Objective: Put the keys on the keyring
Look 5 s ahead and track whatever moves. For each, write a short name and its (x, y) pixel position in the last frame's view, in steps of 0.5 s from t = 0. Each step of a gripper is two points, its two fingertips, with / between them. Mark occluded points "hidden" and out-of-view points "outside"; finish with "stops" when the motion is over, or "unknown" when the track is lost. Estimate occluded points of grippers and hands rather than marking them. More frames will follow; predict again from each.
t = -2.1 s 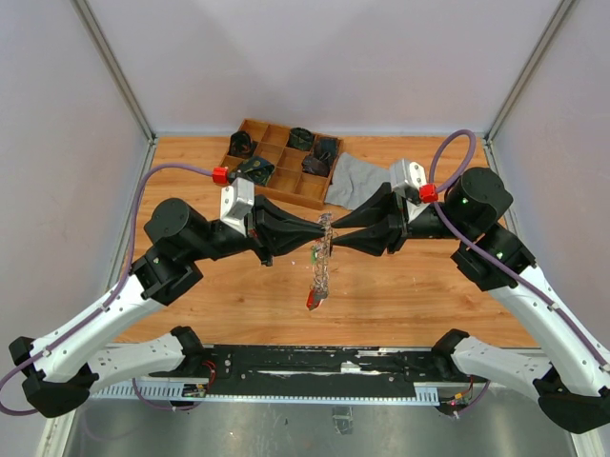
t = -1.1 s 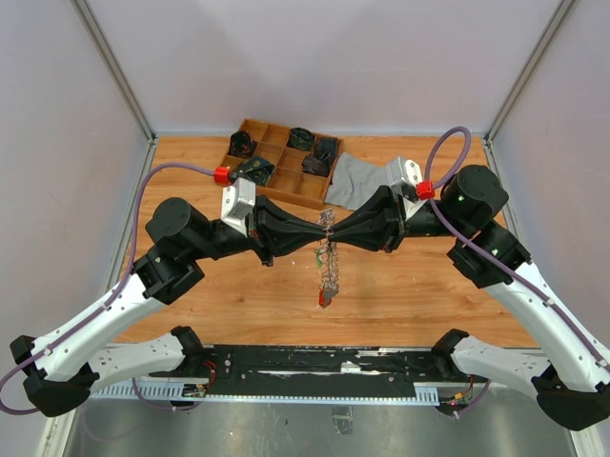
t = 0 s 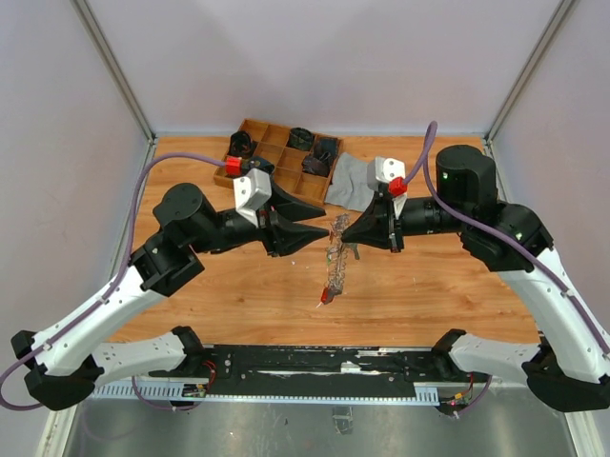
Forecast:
large metal keyring with red grip: (336, 259) (329, 272) (336, 275) (336, 275) (335, 270) (335, 267) (331, 262) stops
key with green tag: (329, 256) (325, 267) (328, 270) (329, 269) (328, 263) (325, 262) stops
key with black tag: (353, 249) (355, 264) (356, 266) (353, 265) (340, 255) (337, 251) stops
robot's left gripper: (325, 213)/(329, 230) (330, 227)/(333, 242) (340, 243)/(341, 254) (341, 250)/(341, 250) (340, 244)/(340, 244) (335, 241)/(335, 241) (331, 236)/(331, 236) stops
robot's right gripper: (341, 237)/(341, 236) (339, 252)/(339, 252) (341, 254)/(341, 254) (342, 255)/(342, 254) (346, 250)/(348, 237) (347, 243)/(354, 233) (345, 233)/(349, 225) (335, 237)/(338, 232) (338, 236)/(338, 235) (340, 233)/(341, 233) (332, 236)/(332, 236)

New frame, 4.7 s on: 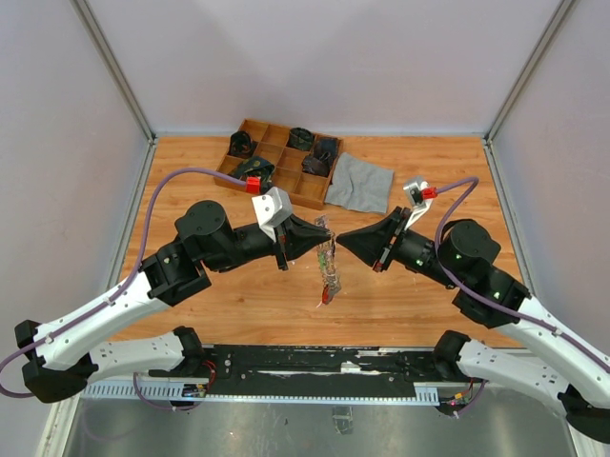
large metal keyring with red grip: (328, 260) (330, 260) (330, 264) (325, 269) (322, 271) (322, 269) (328, 270) (336, 270) (341, 270) (340, 272) (337, 275)
key with black tag: (333, 248) (333, 250) (334, 254) (336, 260) (333, 265) (330, 266) (334, 265) (341, 264) (346, 264) stops
robot's left gripper: (331, 235)/(331, 235) (331, 236)/(331, 236) (330, 237)/(330, 237) (332, 244)/(332, 244) (332, 245)/(332, 245) (332, 246)/(332, 246) (334, 244)/(334, 248) (336, 241)/(337, 254) (338, 239)/(340, 253) (342, 244)/(344, 252) (343, 247)/(345, 254)
robot's right gripper: (337, 235)/(337, 235) (331, 238)/(332, 236) (349, 240)/(352, 233) (339, 249)/(341, 238) (331, 249)/(332, 243) (330, 249)/(330, 248) (333, 247)/(333, 246) (339, 249)/(339, 248) (348, 250)/(348, 249) (347, 256)/(347, 255) (347, 256)/(347, 255)

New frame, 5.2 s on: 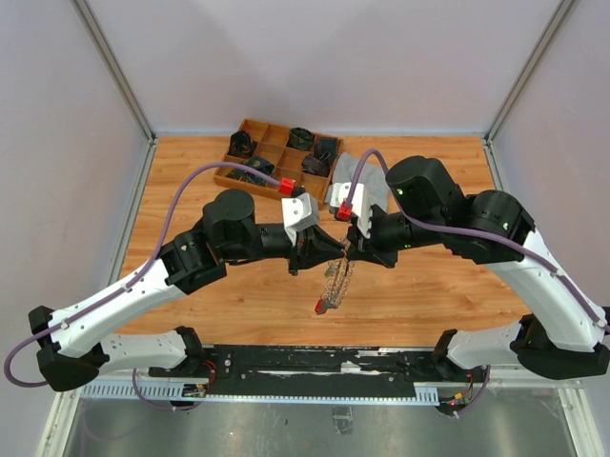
large metal keyring with red grip: (336, 275) (337, 269) (336, 268) (333, 259) (332, 256) (328, 256) (321, 253) (320, 256) (324, 265) (327, 272) (327, 274)
key with green tag: (330, 270) (326, 270) (327, 267) (322, 259) (321, 257) (321, 258) (314, 254) (312, 256) (315, 263) (317, 270) (317, 271)
key with black tag: (347, 268) (343, 260) (339, 256) (336, 248) (334, 244) (333, 244) (329, 244) (330, 249) (333, 258) (335, 265) (335, 268)
robot's left gripper: (344, 249)/(345, 253) (340, 248)/(340, 248) (335, 243)/(335, 243) (330, 231)/(330, 231) (330, 230)/(330, 230) (330, 229)/(330, 229) (330, 229)/(330, 229) (330, 229)/(330, 229) (331, 234)/(331, 234) (334, 246)/(334, 246) (335, 249)/(335, 249)
robot's right gripper: (347, 256)/(347, 256) (344, 250)/(344, 249) (360, 240)/(366, 229) (351, 227)/(357, 222) (335, 228)/(341, 224) (339, 228)/(339, 228) (335, 229)/(335, 229) (332, 232)/(335, 231) (349, 233)/(354, 225) (336, 254)/(338, 245) (332, 255)/(332, 251)

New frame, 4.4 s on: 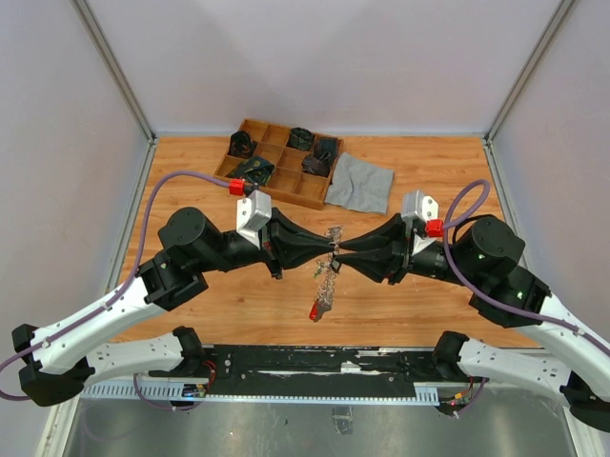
large metal keyring with red grip: (327, 272) (327, 273) (327, 274) (329, 273) (334, 271) (344, 275) (339, 273) stops
key with green tag: (317, 269) (317, 271) (317, 272) (320, 271) (327, 269) (331, 272) (330, 270) (326, 269) (328, 272) stops
key with black tag: (335, 265) (335, 267) (334, 270) (336, 270) (343, 266) (351, 269) (348, 269) (344, 268) (344, 266) stops
robot's left gripper: (334, 245)/(334, 245) (335, 249)/(335, 249) (335, 251)/(335, 251) (337, 246)/(337, 258) (339, 232)/(342, 245) (341, 240)/(344, 254) (343, 244)/(346, 254) (346, 249)/(347, 256) (346, 248)/(347, 256) (347, 252)/(347, 252) (344, 249)/(344, 249)
robot's right gripper: (336, 254)/(338, 244) (332, 256)/(333, 250) (332, 254)/(332, 253) (334, 253)/(334, 253) (345, 251)/(345, 250) (351, 256)/(351, 256) (349, 257)/(350, 256) (346, 257)/(346, 256) (347, 257)/(347, 256) (346, 256)/(346, 255) (347, 252)/(348, 249)

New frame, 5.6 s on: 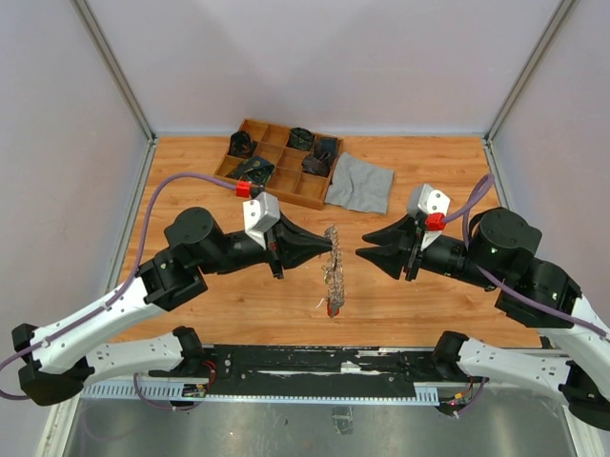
large metal keyring with red grip: (335, 270) (324, 269) (323, 266) (322, 265) (323, 264) (324, 263) (321, 266) (319, 273) (320, 275) (322, 276) (328, 276)
key with green tag: (326, 273) (317, 270) (316, 268) (316, 267) (317, 267) (318, 267) (315, 269) (313, 274) (312, 275) (315, 277) (319, 275)
key with black tag: (337, 259) (330, 254) (330, 251) (329, 251) (329, 250) (329, 252) (328, 256) (327, 259) (328, 264) (331, 269) (336, 269)
robot's left gripper: (332, 245)/(332, 245) (327, 236)/(327, 236) (326, 235)/(326, 235) (326, 234)/(326, 234) (326, 234)/(326, 234) (326, 233)/(326, 233) (326, 234)/(326, 234) (328, 244)/(328, 244) (328, 248)/(328, 248) (328, 248)/(328, 248) (325, 239)/(327, 249)
robot's right gripper: (356, 249)/(360, 238) (352, 231)/(358, 223) (333, 233)/(337, 228) (333, 235)/(334, 234) (334, 236)/(334, 236) (328, 239)/(329, 237) (343, 241)/(347, 233) (331, 260)/(334, 241) (330, 258)/(332, 246) (328, 254)/(328, 252) (331, 253)/(331, 253)

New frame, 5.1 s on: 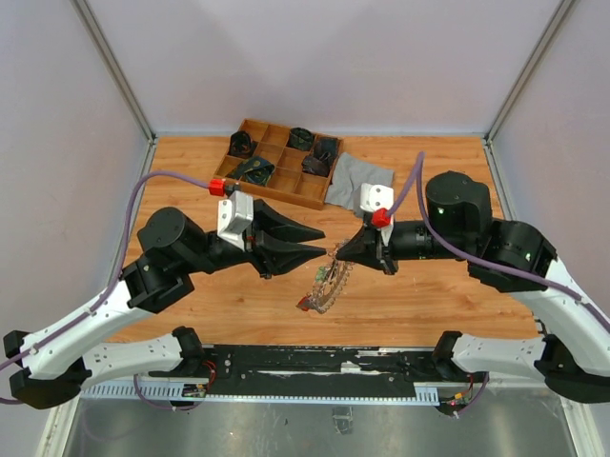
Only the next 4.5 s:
large metal keyring with red grip: (330, 276) (345, 279) (344, 284) (340, 282) (343, 280) (337, 280) (331, 274) stops
key with green tag: (320, 274) (340, 275) (339, 280) (335, 279) (337, 279) (332, 277) (325, 274) stops
key with black tag: (337, 269) (352, 273) (351, 276) (347, 273) (348, 272) (344, 270) (337, 265) (335, 264) stops
robot's left gripper: (325, 234)/(327, 248) (333, 239)/(338, 263) (340, 247)/(342, 265) (345, 252)/(346, 264) (346, 259)/(346, 260) (342, 258)/(342, 258) (329, 248)/(329, 248) stops
robot's right gripper: (336, 254)/(336, 254) (352, 261)/(352, 260) (350, 263)/(350, 263) (347, 261)/(347, 260) (347, 260)/(347, 259) (347, 259)/(348, 251) (358, 251)/(363, 238) (337, 263)/(342, 246) (328, 270)/(333, 251) (331, 258)/(334, 249)

